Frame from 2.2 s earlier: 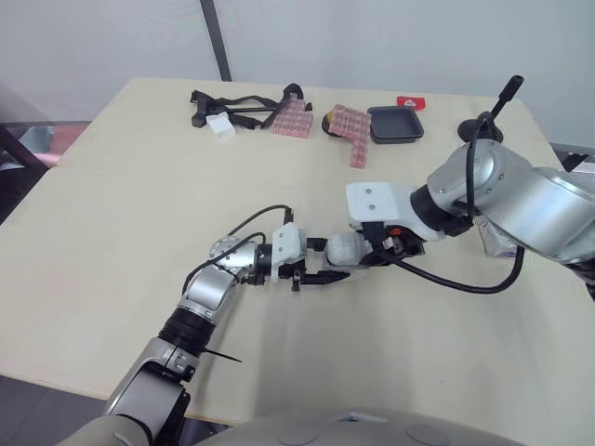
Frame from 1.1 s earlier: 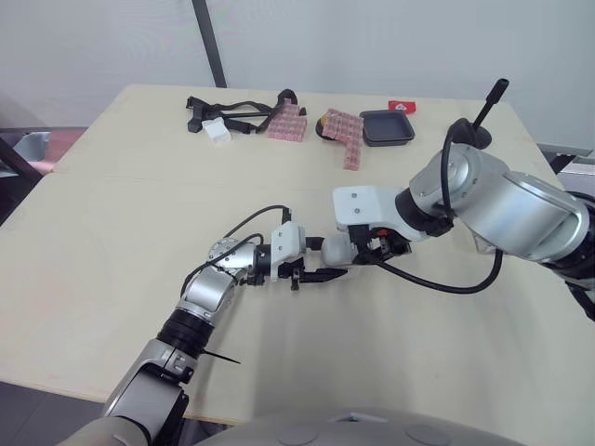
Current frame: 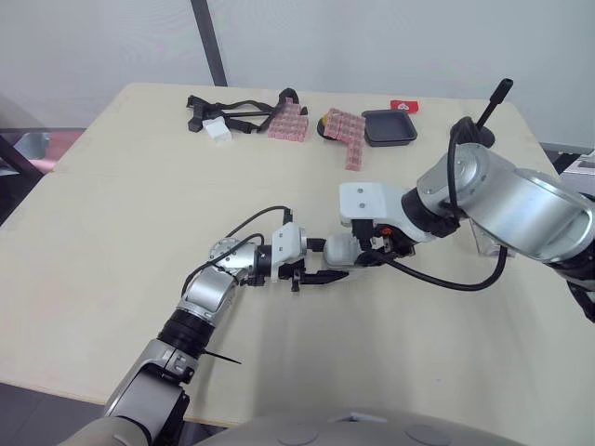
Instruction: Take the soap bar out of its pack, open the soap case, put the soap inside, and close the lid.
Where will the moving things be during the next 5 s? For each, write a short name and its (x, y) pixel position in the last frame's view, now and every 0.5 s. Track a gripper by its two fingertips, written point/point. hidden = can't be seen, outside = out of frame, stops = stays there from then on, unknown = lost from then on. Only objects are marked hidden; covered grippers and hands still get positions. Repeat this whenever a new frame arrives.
right gripper: (354, 263)/(353, 241) (354, 264)/(353, 241) (356, 263)/(355, 241) (355, 263)/(354, 241) (354, 262)/(353, 241) (358, 272)/(359, 241) (366, 282)/(368, 243) (390, 287)/(393, 247) (398, 271)/(403, 245) (393, 262)/(394, 253) (379, 251)/(379, 249)

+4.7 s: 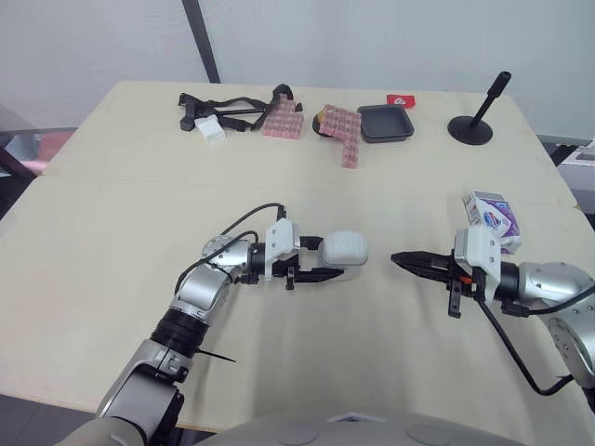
right gripper: (390, 258)/(390, 256) (372, 246)/(372, 244) (368, 250)/(368, 248) (368, 246)/(368, 244) (360, 242)/(360, 240) (349, 238)/(350, 235) (343, 236)/(343, 233) (342, 237)/(342, 235) (343, 240)/(343, 235) (351, 248)/(355, 229) (359, 256)/(366, 224)

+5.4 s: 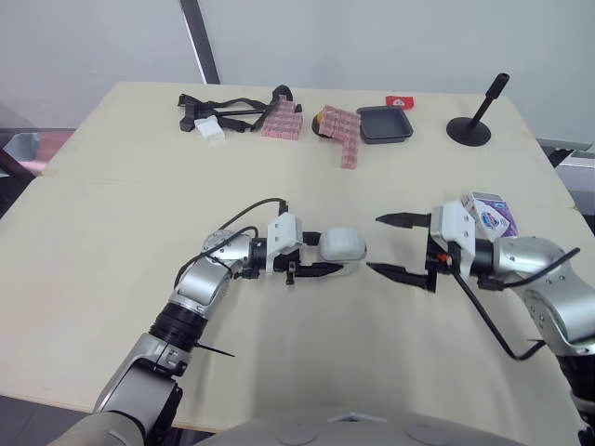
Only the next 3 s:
white soap case: (341, 250) (331, 257) (319, 275) (318, 279) (315, 275) stops
left gripper: (344, 266)/(342, 242) (337, 263)/(332, 256) (328, 275)/(322, 270) (326, 281)/(321, 275) (322, 276)/(314, 264) (306, 261)/(295, 239) (288, 245)/(273, 215)
right gripper: (365, 263)/(375, 219) (372, 309)/(375, 256) (369, 306)/(376, 256) (369, 301)/(377, 251) (369, 299)/(377, 250) (372, 293)/(382, 246) (377, 285)/(390, 242)

